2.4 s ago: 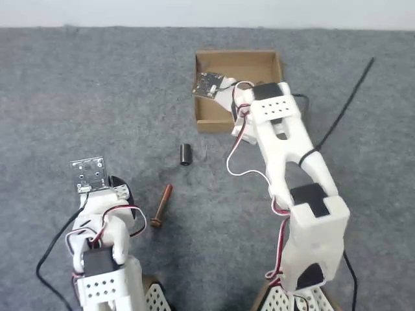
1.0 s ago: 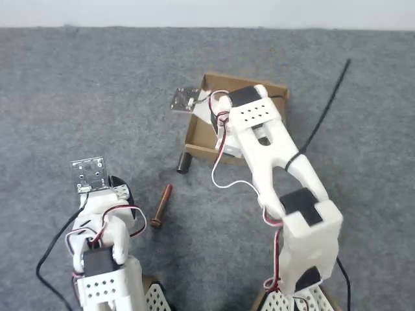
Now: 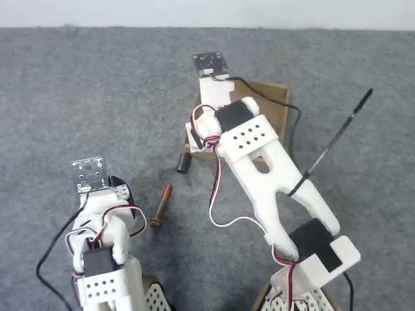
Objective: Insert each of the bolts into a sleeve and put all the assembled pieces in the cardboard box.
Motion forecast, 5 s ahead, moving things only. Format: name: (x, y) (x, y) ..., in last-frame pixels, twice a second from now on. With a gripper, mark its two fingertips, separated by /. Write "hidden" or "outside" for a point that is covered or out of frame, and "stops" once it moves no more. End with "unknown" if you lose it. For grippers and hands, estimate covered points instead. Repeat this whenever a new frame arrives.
black sleeve: (184, 163) (184, 163) (184, 163) (184, 163) hidden hidden hidden (189, 178) (196, 184) hidden hidden
left gripper: (107, 178)/(111, 176) (107, 178)/(111, 176) (107, 178)/(111, 176) (107, 178)/(111, 176) (107, 178)/(111, 176) (107, 178)/(111, 176) (107, 178)/(111, 176) (107, 178)/(111, 176) (107, 178)/(111, 176) (113, 182)/(119, 181) (127, 192)/(139, 193)
right gripper: (211, 146)/(224, 143) (198, 148)/(213, 146) (185, 150)/(202, 150) (183, 153)/(200, 154) (182, 156)/(198, 158) (180, 160)/(194, 162) (179, 166)/(191, 167) (183, 177)/(195, 175) (210, 185)/(222, 181) (246, 187)/(257, 183) (258, 189)/(269, 186)

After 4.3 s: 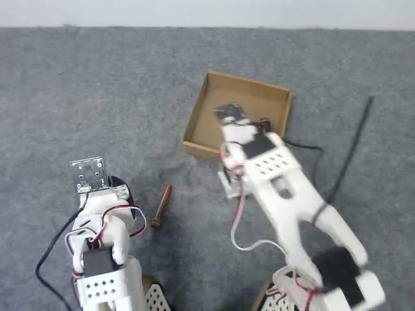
copper bolt: (162, 206) (162, 206) (162, 206) (162, 206) hidden hidden hidden hidden hidden (145, 180) (147, 174)
left gripper: (107, 178)/(111, 176) (121, 188)/(131, 188) (135, 198)/(151, 201) (145, 205)/(165, 209) (148, 207)/(169, 212) (152, 209)/(172, 214) (154, 209)/(173, 214) (154, 208)/(170, 211) (134, 196)/(150, 195) (124, 180)/(139, 175) (129, 171)/(142, 163)
right gripper: (241, 186)/(252, 181) (253, 188)/(264, 185) (265, 190)/(276, 188) (272, 192)/(283, 190) (272, 192)/(283, 190) (272, 192)/(283, 190) (273, 191)/(285, 189) (276, 189)/(288, 187) stops

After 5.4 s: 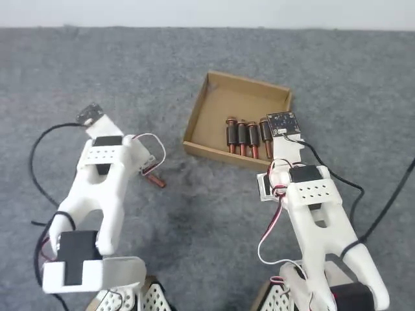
black sleeve: hidden hidden hidden hidden hidden hidden hidden hidden hidden (229, 154) (235, 135)
copper bolt: (147, 174) (156, 165) (156, 165) (152, 169) (148, 174) (145, 185) (148, 186) (150, 187) stops
left gripper: (134, 170)/(146, 159) (139, 166)/(152, 155) (146, 162)/(154, 155) (143, 165)/(151, 159) (140, 167)/(148, 163) (139, 178)/(147, 176) (143, 179)/(151, 177) (145, 179)/(153, 178) stops
right gripper: (277, 189)/(289, 187) (277, 189)/(289, 187) (277, 189)/(289, 187) (277, 189)/(289, 187) (277, 189)/(289, 187) (277, 189)/(289, 187) (276, 187)/(288, 185) (264, 182)/(276, 179) (236, 170)/(249, 166) (221, 155)/(235, 150) (227, 134)/(242, 131)

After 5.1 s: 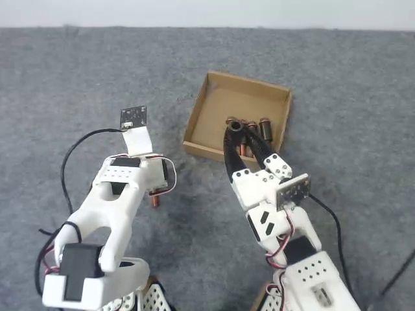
black sleeve: (236, 132) (230, 135) (225, 138) (226, 157) (215, 165) (209, 170) (206, 174) (202, 178) (202, 180) (201, 182) (199, 183)
copper bolt: (152, 186) (152, 186) (152, 186) (152, 185) hidden hidden hidden (189, 159) (189, 159) (189, 159) (185, 155)
left gripper: (147, 178)/(155, 177) (147, 178)/(155, 177) (147, 178)/(155, 177) (147, 178)/(155, 176) (147, 164)/(155, 163) (154, 155)/(163, 154) (166, 152)/(176, 151) (178, 149)/(189, 147) (178, 150)/(189, 148) (178, 149)/(189, 147) (173, 144)/(186, 142)
right gripper: (228, 130)/(244, 127) (222, 135)/(237, 132) (218, 138)/(232, 135) (218, 157)/(233, 154) (209, 166)/(223, 161) (202, 171)/(215, 165) (199, 175)/(211, 168) (196, 179)/(207, 172) (195, 181)/(207, 174) (194, 182)/(206, 175) (193, 184)/(205, 176)

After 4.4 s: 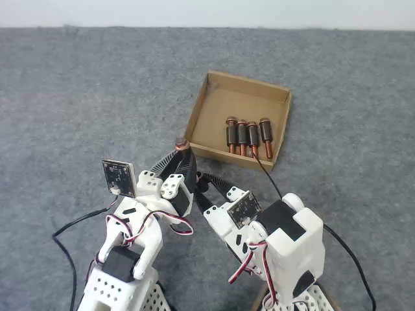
black sleeve: (201, 181) (199, 183) (199, 183) (200, 183) (201, 181) (203, 179) hidden (207, 175) (210, 172) (212, 171) (215, 169)
copper bolt: (189, 159) (186, 156) (185, 154) (189, 157) (194, 164) (199, 170) (206, 176) (210, 178) (213, 174) (214, 174) (217, 171)
left gripper: (178, 150)/(190, 148) (174, 145)/(186, 143) (173, 142)/(185, 140) (177, 145)/(189, 143) (183, 153)/(194, 151) (188, 161)/(200, 159) (195, 167)/(207, 168) (190, 166)/(214, 170) (188, 165)/(216, 168) (171, 156)/(200, 155) (152, 163)/(173, 161)
right gripper: (195, 182)/(206, 175) (193, 183)/(205, 176) (192, 184)/(204, 177) (193, 183)/(205, 176) (195, 181)/(207, 174) (197, 179)/(209, 172) (200, 178)/(213, 171) (202, 175)/(215, 168) (204, 172)/(218, 165) (205, 172)/(219, 165) (208, 170)/(222, 163)

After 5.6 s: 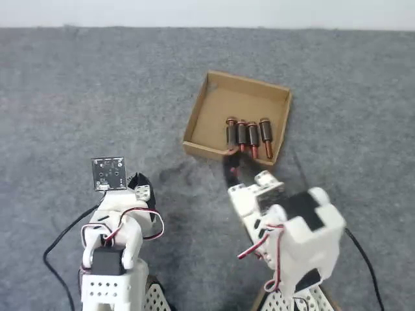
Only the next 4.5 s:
black sleeve: (233, 159) (250, 117) (253, 95) (254, 99) (264, 106) (273, 114) (274, 125) stops
copper bolt: (233, 162) (252, 123) (254, 99) (255, 103) (265, 111) (273, 120) (273, 131) stops
right gripper: (226, 160)/(241, 154) (243, 116)/(258, 113) (246, 93)/(260, 91) (247, 98)/(261, 96) (258, 106)/(271, 104) (266, 112)/(279, 111) (269, 112)/(285, 111) (286, 104)/(303, 104) (302, 141)/(316, 142) (291, 154)/(298, 152)

